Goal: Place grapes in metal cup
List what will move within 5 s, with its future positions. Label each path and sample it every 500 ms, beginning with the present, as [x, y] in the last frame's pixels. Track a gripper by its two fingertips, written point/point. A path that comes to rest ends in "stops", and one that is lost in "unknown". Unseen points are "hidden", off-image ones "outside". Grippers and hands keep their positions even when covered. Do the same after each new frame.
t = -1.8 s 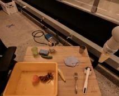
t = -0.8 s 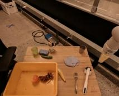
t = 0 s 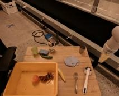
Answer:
robot's right gripper: [100, 61]/[101, 51] [100, 61]/[102, 51] [93, 58]/[93, 47] [78, 58]/[77, 47] [67, 62]/[63, 50] [67, 62]/[64, 50] [65, 61]/[61, 50] [53, 64]/[48, 52] [50, 70]/[44, 60] [50, 71]/[44, 60] [49, 72]/[43, 62]

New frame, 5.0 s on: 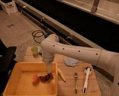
bunch of red grapes: [47, 77] [47, 77] [47, 77] [47, 77] [47, 77] [47, 78] [47, 78] [47, 74] [48, 65] [59, 55] [70, 49]
robot's right gripper: [49, 72]/[43, 62] [48, 76]/[42, 66] [48, 80]/[42, 70] [47, 84]/[42, 74] [47, 85]/[41, 76] [46, 84]/[43, 77] [45, 80]/[44, 80] [44, 74]/[43, 74] [45, 65]/[45, 64] [56, 52]/[56, 51] [67, 47]/[67, 46]

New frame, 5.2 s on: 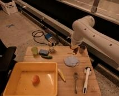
bunch of red grapes: [75, 49] [76, 50] [80, 48] [84, 45] [89, 41] [85, 42] [82, 44] [82, 44] [83, 45] stops
robot's right gripper: [72, 47]/[72, 46] [74, 47]/[74, 47] [74, 47]/[74, 46] [84, 42]/[84, 41] [89, 38]/[89, 38] [83, 39]/[83, 39] [79, 41]/[79, 41] [80, 41]/[80, 40] [82, 42]/[82, 41] stops

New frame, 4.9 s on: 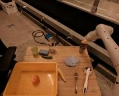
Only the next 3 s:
bunch of red grapes: [83, 45] [83, 45] [83, 47] [83, 47] [83, 48] stops
robot's right gripper: [82, 42]/[83, 41] [83, 42]/[83, 41] [82, 45]/[84, 40] [81, 48]/[85, 40] [82, 49]/[85, 41] [82, 46]/[85, 38] [82, 46]/[85, 38]

